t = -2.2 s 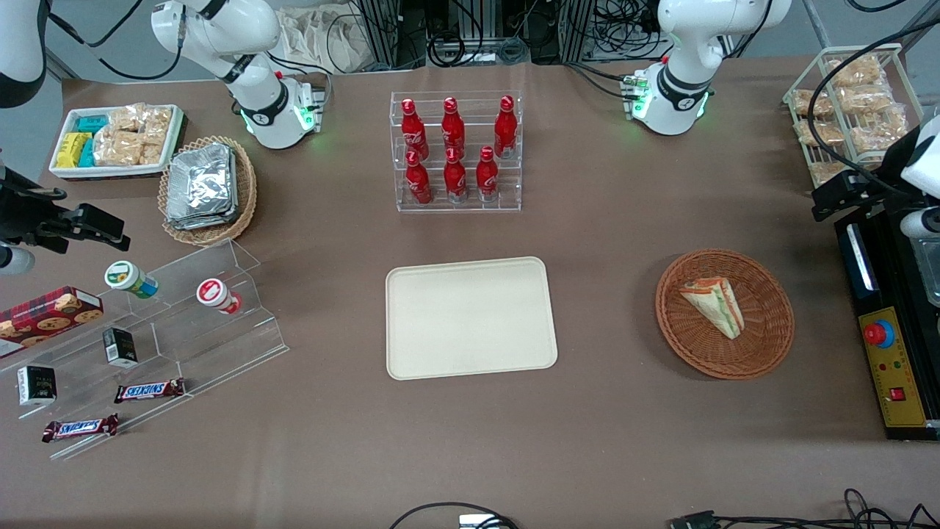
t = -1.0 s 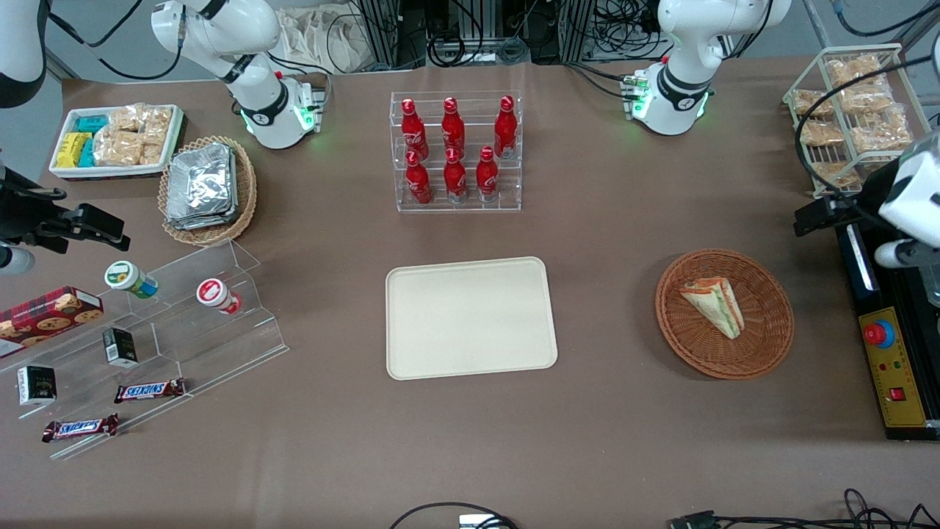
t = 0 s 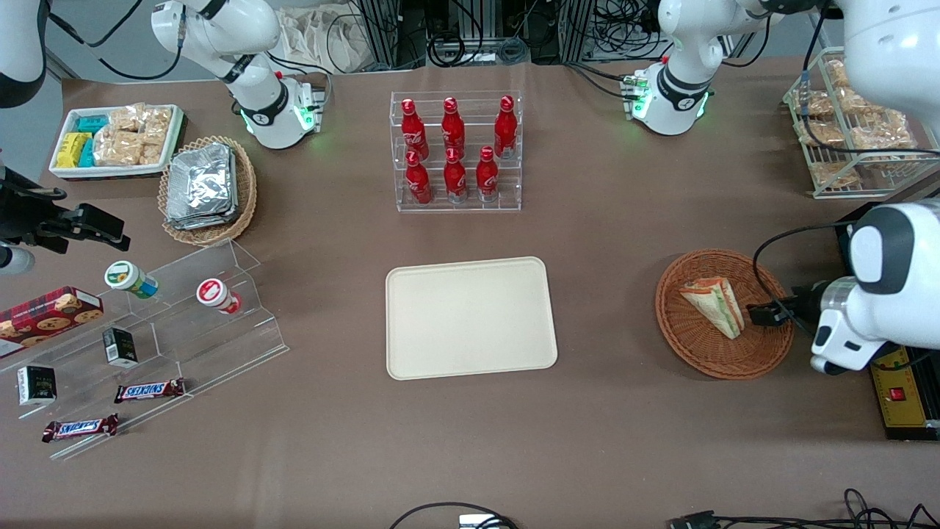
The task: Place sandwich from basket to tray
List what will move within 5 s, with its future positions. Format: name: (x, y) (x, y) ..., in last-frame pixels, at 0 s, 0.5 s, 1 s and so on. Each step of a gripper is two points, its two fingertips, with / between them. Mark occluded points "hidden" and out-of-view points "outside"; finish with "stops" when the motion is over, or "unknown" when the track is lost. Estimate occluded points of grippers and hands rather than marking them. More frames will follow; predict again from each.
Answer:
triangular sandwich: (715, 304) (715, 304) (715, 304) (715, 304) (715, 304) (719, 302) (721, 291) (679, 280) (627, 282) (582, 291) (536, 299)
gripper: (751, 308)/(792, 291) (729, 317)/(766, 297) (718, 320)/(752, 299) (707, 316)/(740, 295) (702, 313)/(731, 295) (713, 309)/(726, 300) (718, 294)/(734, 288) (672, 285)/(690, 283) (604, 280)/(623, 279) (550, 293)/(568, 291) (529, 294)/(547, 293)

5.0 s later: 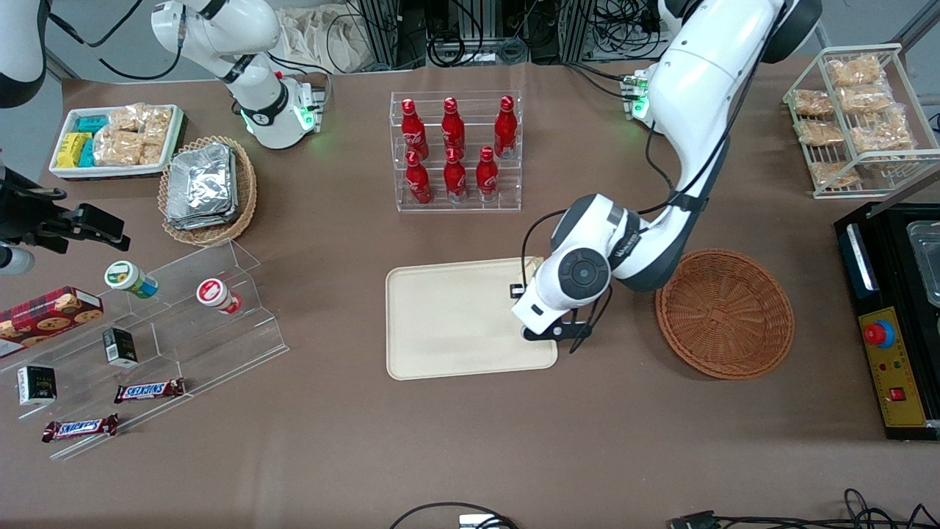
gripper: (529, 295)/(546, 293) (527, 295)/(545, 294) (519, 297)/(554, 294) (525, 310)/(566, 306) (635, 293)/(685, 286) (773, 241)/(833, 235) (802, 222)/(865, 221) (783, 206)/(843, 205) (778, 203)/(839, 202) (799, 209)/(861, 209) (796, 210)/(857, 211)

